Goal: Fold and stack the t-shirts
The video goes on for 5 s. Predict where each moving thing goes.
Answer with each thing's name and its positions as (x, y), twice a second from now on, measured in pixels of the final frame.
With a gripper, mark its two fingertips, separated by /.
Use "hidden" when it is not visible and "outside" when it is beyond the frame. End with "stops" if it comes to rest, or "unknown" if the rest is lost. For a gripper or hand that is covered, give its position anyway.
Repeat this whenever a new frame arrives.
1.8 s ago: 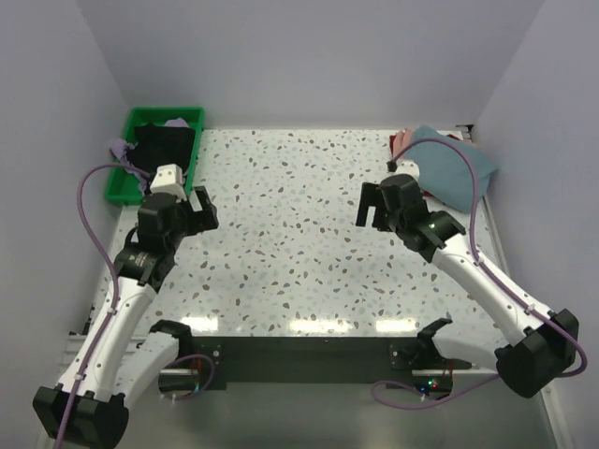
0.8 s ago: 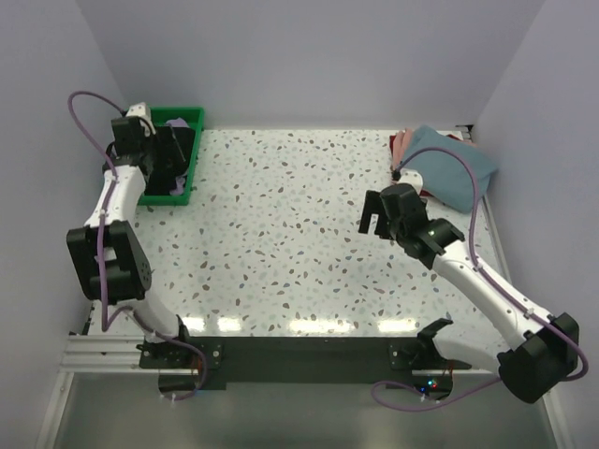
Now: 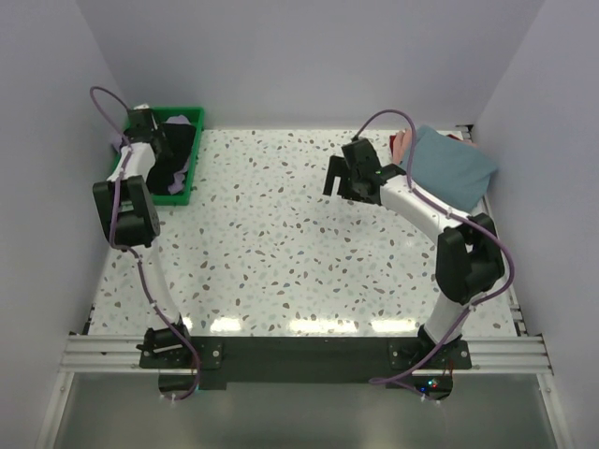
black t-shirt: (163, 154) (154, 139) (154, 108) (241, 91) (304, 190) (309, 253) (307, 253) (307, 253) (307, 253) (306, 228) (316, 222)
robot's left gripper: (152, 159)/(165, 155) (144, 129)/(147, 128) (127, 74)/(131, 73) (226, 14)/(228, 14) (221, 138)/(242, 132) (190, 241)/(220, 230) (209, 241)/(239, 235) (288, 206)/(315, 211) (316, 221)/(317, 221) (263, 147)/(263, 147) (210, 255)/(234, 249)
robot's right gripper: (327, 191)/(356, 196) (325, 193)/(353, 198) (334, 202)/(363, 208) (352, 211)/(381, 217) (382, 232)/(413, 240) (386, 259)/(416, 269) (391, 283)/(420, 299) (391, 282)/(416, 302) (402, 286)/(406, 289) (400, 201)/(400, 201) (394, 252)/(396, 253)

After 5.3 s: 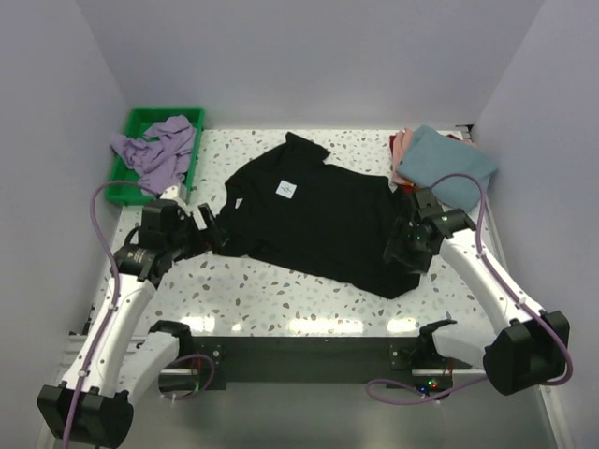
black t-shirt: (322, 219) (322, 219) (322, 219) (322, 219) (321, 219) (308, 217) (308, 217) (306, 218) stops
robot's left gripper: (200, 247)/(228, 237) (197, 231)/(213, 226) (203, 231)/(213, 228) (210, 226)/(211, 226) (202, 217)/(202, 217) (186, 206)/(186, 206) (188, 220)/(188, 220) (177, 223)/(177, 223) stops
robot's right gripper: (386, 261)/(405, 269) (371, 241)/(389, 249) (373, 240)/(391, 248) (374, 242)/(392, 251) (394, 260)/(415, 270) (392, 266)/(410, 276) (387, 274)/(402, 281) (399, 250)/(399, 250) (394, 261)/(405, 265) (387, 263)/(397, 267) (387, 259)/(394, 262)

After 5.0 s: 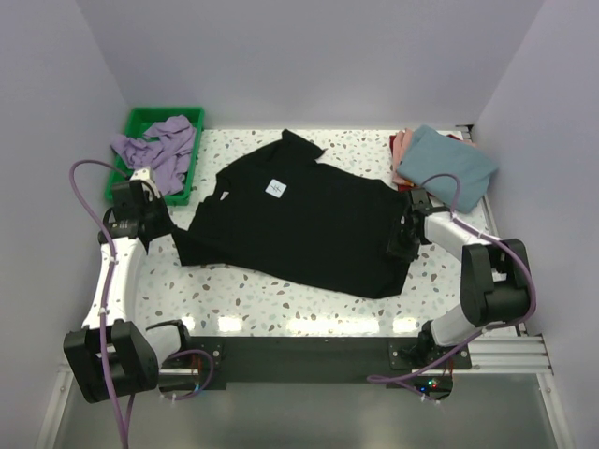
black t-shirt: (303, 221) (303, 220) (304, 220) (304, 220) (296, 178) (277, 115) (226, 185) (272, 193) (289, 144) (279, 116) (279, 229)
robot's left gripper: (173, 224)/(173, 224) (172, 224)/(172, 224) (172, 224)/(172, 224) (174, 223)/(174, 223) (157, 118)/(157, 118) (88, 1)/(88, 1) outside (171, 85)/(171, 85) (164, 52)/(164, 52) outside outside
robot's right gripper: (387, 259)/(393, 262) (391, 256)/(391, 256) (392, 253)/(394, 254) (392, 251)/(392, 251) (402, 146)/(402, 146) (456, 74)/(456, 74) (512, 56)/(512, 56) (400, 114)/(400, 114) (417, 89)/(417, 89) (514, 36)/(514, 36) (496, 33)/(496, 33)

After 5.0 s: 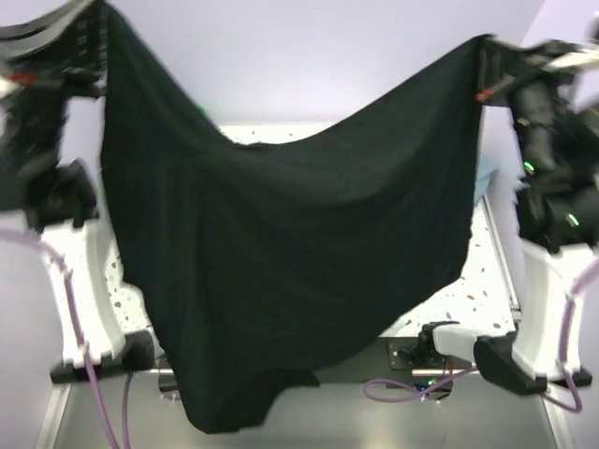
black t-shirt: (279, 230) (310, 256) (310, 251) (310, 250) (310, 242) (308, 220) (307, 209) stops
robot's left gripper: outside (234, 141)/(250, 132) (246, 149)/(268, 146) (238, 234)/(262, 227) (242, 219)/(265, 211) (245, 193)/(268, 187) (248, 178)/(271, 172) (214, 193)/(242, 186) (185, 269)/(212, 250) (185, 294)/(208, 272) (195, 292)/(208, 280)
robot's right gripper: (483, 37)/(483, 37) (392, 160)/(411, 165) (385, 171)/(406, 177) (371, 232)/(391, 241) (368, 233)/(387, 242) (365, 218)/(384, 227) (363, 206)/(381, 215) (362, 201)/(380, 210) (357, 222)/(376, 230) (359, 224)/(378, 232) (360, 227)/(379, 235)

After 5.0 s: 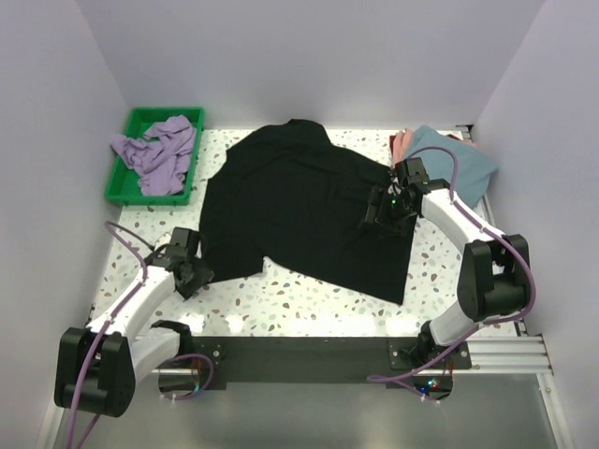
black t-shirt: (306, 208) (306, 208) (306, 208) (306, 208) (306, 208) (306, 208) (306, 208) (303, 215) (298, 232) (299, 232) (301, 221)
robot's left gripper: (196, 290)/(208, 280) (206, 277)/(207, 276) (210, 269)/(210, 269) (207, 261)/(207, 261) (205, 255)/(205, 255) (204, 257)/(204, 257) (202, 258)/(202, 258) (186, 254)/(186, 254) (175, 272)/(175, 272) (192, 249)/(192, 249) (203, 208)/(203, 208)
robot's right gripper: (360, 228)/(379, 235) (360, 228)/(379, 235) (367, 253)/(386, 259) (381, 288)/(401, 294) (394, 293)/(410, 299) (395, 299)/(406, 304) (397, 298)/(397, 298) (400, 308)/(400, 308) (402, 322)/(402, 322) (395, 320)/(395, 320) (397, 278)/(397, 278)

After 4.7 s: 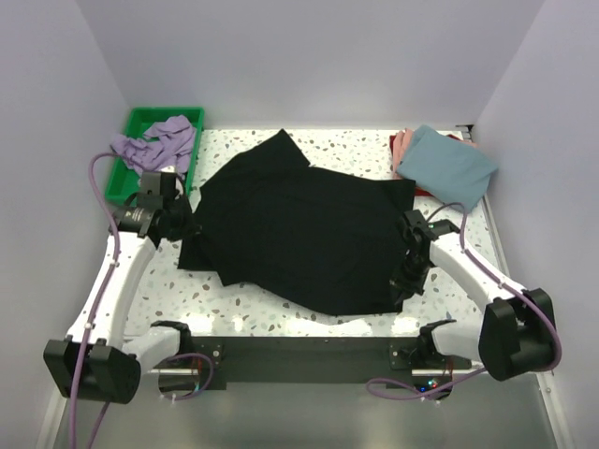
black t-shirt: (300, 230) (301, 216) (302, 213) (302, 211) (302, 211) (302, 211) (302, 211) (302, 211) (304, 214) (303, 223) (296, 235)
robot's left gripper: (198, 230)/(198, 230) (207, 194)/(207, 194) (217, 186)/(217, 186) (220, 182)/(220, 182) (210, 178)/(235, 172) (192, 240)/(215, 232) (187, 252)/(205, 246) (191, 246)/(201, 242) (197, 242)/(198, 242) (194, 253)/(195, 253) (179, 261)/(180, 261)
robot's right gripper: (393, 301)/(393, 301) (402, 271)/(402, 271) (406, 259)/(406, 259) (406, 254)/(406, 254) (403, 218)/(415, 225) (399, 262)/(411, 269) (401, 278)/(409, 282) (401, 280)/(407, 283) (402, 283)/(403, 283) (404, 292)/(405, 292) (401, 298)/(401, 298)

